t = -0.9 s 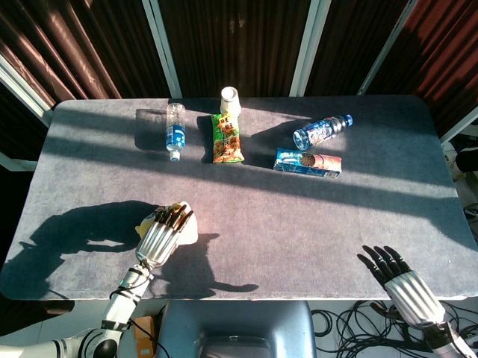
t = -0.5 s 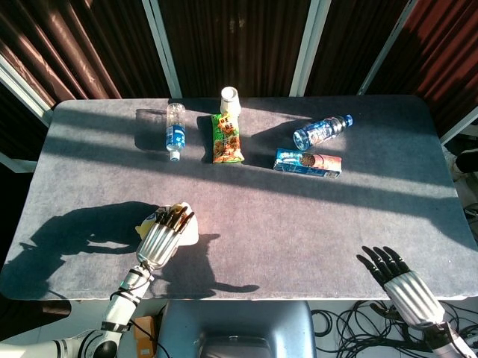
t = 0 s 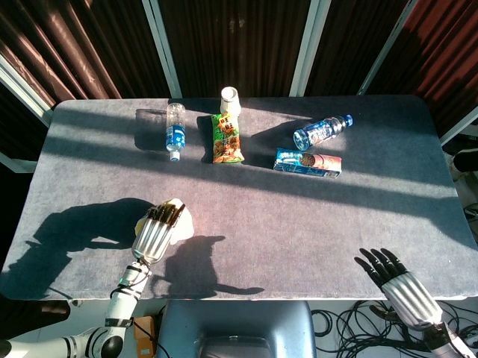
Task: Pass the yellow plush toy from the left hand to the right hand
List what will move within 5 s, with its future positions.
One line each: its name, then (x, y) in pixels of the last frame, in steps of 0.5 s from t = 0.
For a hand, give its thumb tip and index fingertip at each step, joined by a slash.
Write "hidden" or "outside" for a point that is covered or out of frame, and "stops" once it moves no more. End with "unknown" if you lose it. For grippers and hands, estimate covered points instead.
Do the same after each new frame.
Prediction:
yellow plush toy: (164, 222) (170, 224) (211, 226) (257, 238) (265, 244) (262, 239) (262, 241) (262, 243) (262, 243) (262, 243) (266, 238)
left robot hand: (171, 236)/(184, 204) (178, 239)/(189, 214) (214, 244)/(232, 219) (258, 258)/(278, 235) (267, 266)/(293, 238) (262, 257)/(281, 227) (207, 257)/(228, 222) (131, 264)/(143, 225) (105, 271)/(110, 233) (99, 272)/(102, 231) (100, 272)/(103, 232)
right robot hand: (370, 307)/(354, 258) (370, 309)/(353, 260) (370, 312)/(353, 263) (371, 313)/(353, 263) (371, 313)/(353, 263) (371, 313)/(351, 264) (368, 312)/(349, 263) (356, 309)/(334, 260) (288, 289)/(269, 245) (272, 268)/(255, 225) (274, 259)/(262, 217)

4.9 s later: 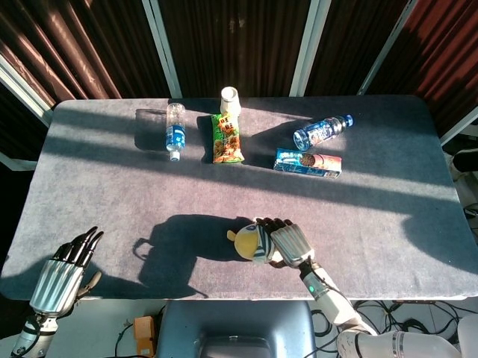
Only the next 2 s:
yellow plush toy: (263, 242) (281, 225) (325, 220) (346, 218) (344, 223)
right robot hand: (270, 263)/(257, 220) (291, 245)/(280, 207) (332, 239)/(326, 201) (345, 237)/(344, 196) (347, 254)/(346, 208)

